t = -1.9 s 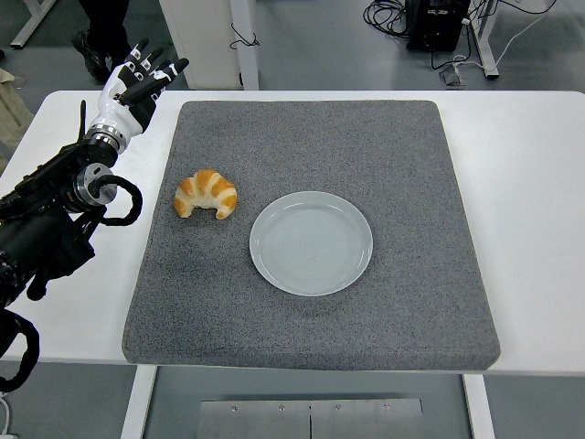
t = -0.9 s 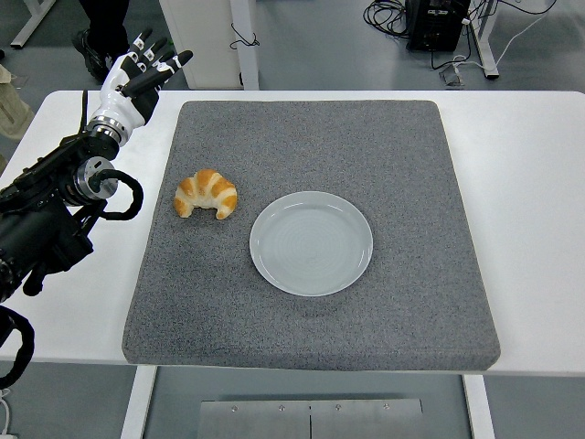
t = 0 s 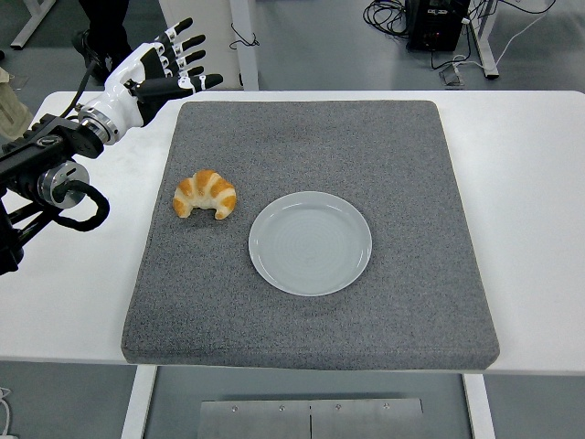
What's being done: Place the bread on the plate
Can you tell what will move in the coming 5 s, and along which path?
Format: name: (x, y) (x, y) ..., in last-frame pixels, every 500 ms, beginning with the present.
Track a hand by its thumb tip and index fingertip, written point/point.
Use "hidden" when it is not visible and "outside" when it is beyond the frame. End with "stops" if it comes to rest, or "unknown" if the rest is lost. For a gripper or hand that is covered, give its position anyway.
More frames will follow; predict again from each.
croissant bread: (206, 193) (206, 193) (206, 193) (206, 193) (206, 193) (206, 193) (206, 193) (206, 193) (209, 190) (214, 184) (208, 131)
white and black robot hand: (222, 79)/(192, 20) (235, 129)/(220, 47) (231, 181)/(231, 98) (221, 200)/(229, 119) (221, 215)/(232, 137) (217, 213)/(226, 139) (217, 214)/(226, 141) (218, 212)/(227, 142) (221, 207)/(232, 155) (224, 199)/(237, 170) (220, 147)/(234, 117)

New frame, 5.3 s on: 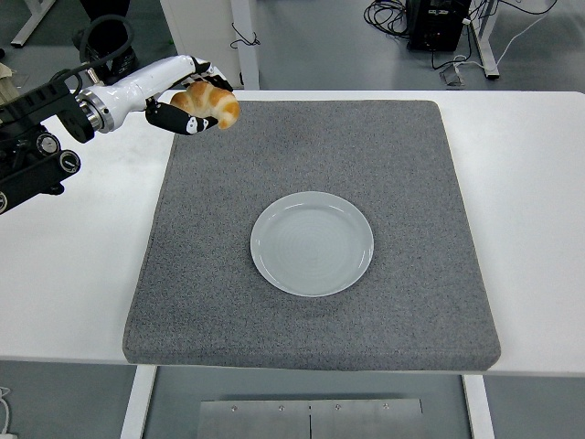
croissant bread: (206, 104) (222, 83) (256, 83) (312, 119) (331, 180) (323, 218) (318, 236) (316, 241) (312, 236) stops
white and black robot hand: (218, 121)/(232, 90) (233, 101)/(253, 70) (266, 103)/(290, 73) (318, 140)/(347, 113) (333, 197)/(364, 178) (326, 233)/(356, 216) (320, 249)/(350, 233) (319, 253)/(347, 238) (309, 254)/(357, 211) (301, 215)/(353, 138) (299, 148)/(335, 45)

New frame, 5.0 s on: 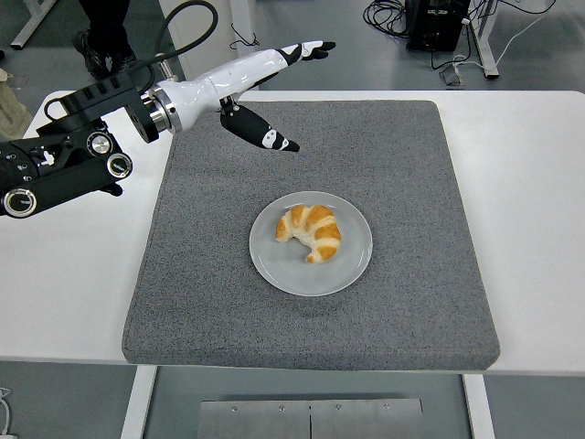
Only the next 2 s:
white and black robot hand: (299, 148)/(335, 45) (284, 79)/(270, 1) (246, 49)/(208, 0) (207, 55)/(162, 13) (181, 63)/(136, 32)

